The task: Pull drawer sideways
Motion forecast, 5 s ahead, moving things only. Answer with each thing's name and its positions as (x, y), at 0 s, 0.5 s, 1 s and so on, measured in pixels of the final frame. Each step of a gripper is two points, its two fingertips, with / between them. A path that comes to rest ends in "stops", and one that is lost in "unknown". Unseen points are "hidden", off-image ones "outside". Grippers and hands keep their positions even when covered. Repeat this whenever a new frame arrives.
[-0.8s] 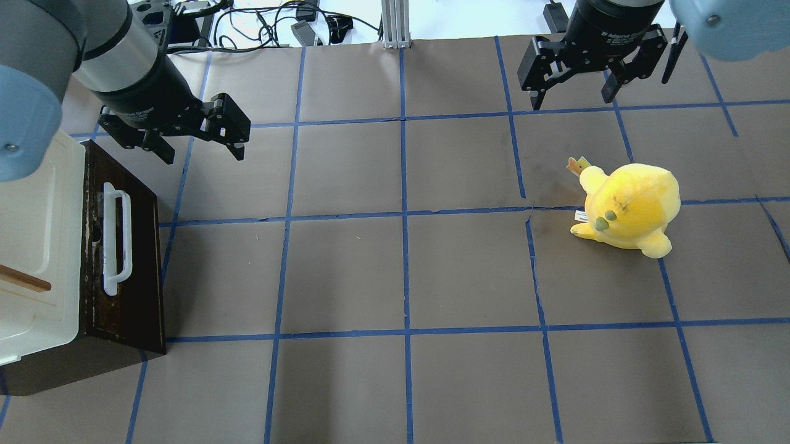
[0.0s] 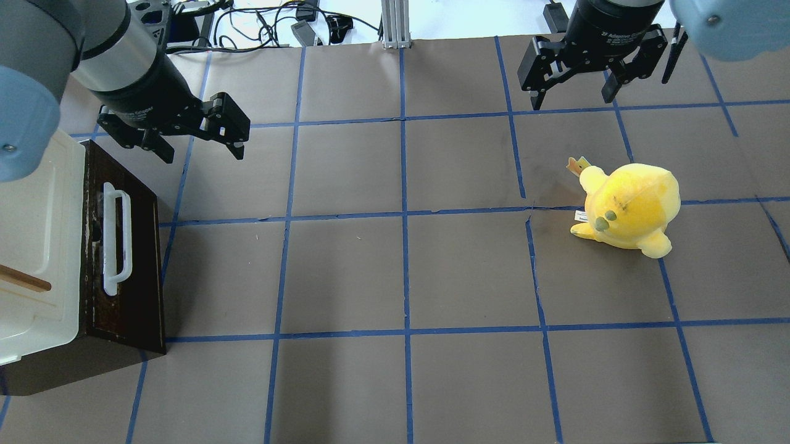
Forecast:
robot's left gripper: (175, 159)/(240, 154) (176, 159)/(240, 155) (176, 160)/(240, 155) (193, 171)/(255, 168) (198, 189)/(257, 204) (156, 212)/(206, 239) (146, 219)/(189, 246) (126, 226)/(166, 253) (110, 225)/(145, 252) (109, 231)/(126, 245) (112, 234)/(123, 243)

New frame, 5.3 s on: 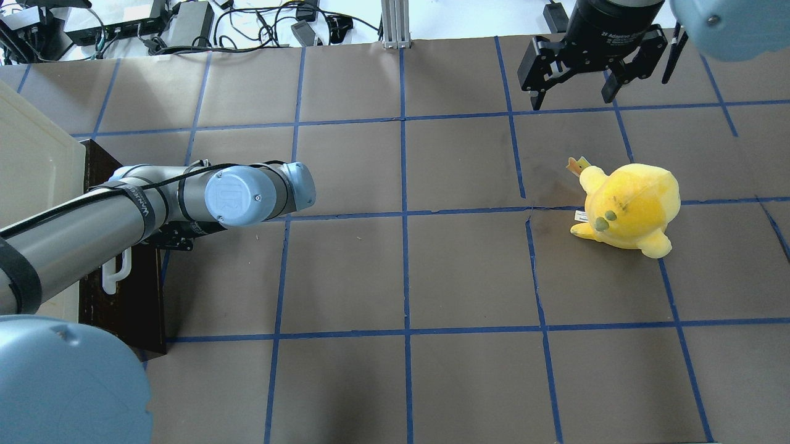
dark wooden drawer with white handle: (109, 247) (114, 246) (122, 245) (130, 244) (136, 242) stops
robot's left gripper: (112, 233)/(122, 241) (121, 227)/(130, 235) (133, 224)/(141, 232) (151, 219)/(159, 227) (166, 217)/(173, 225) (172, 215)/(179, 223) (172, 212)/(181, 221) (169, 200)/(201, 228) (197, 208)/(248, 230) (245, 196)/(305, 204) (203, 175)/(268, 173)

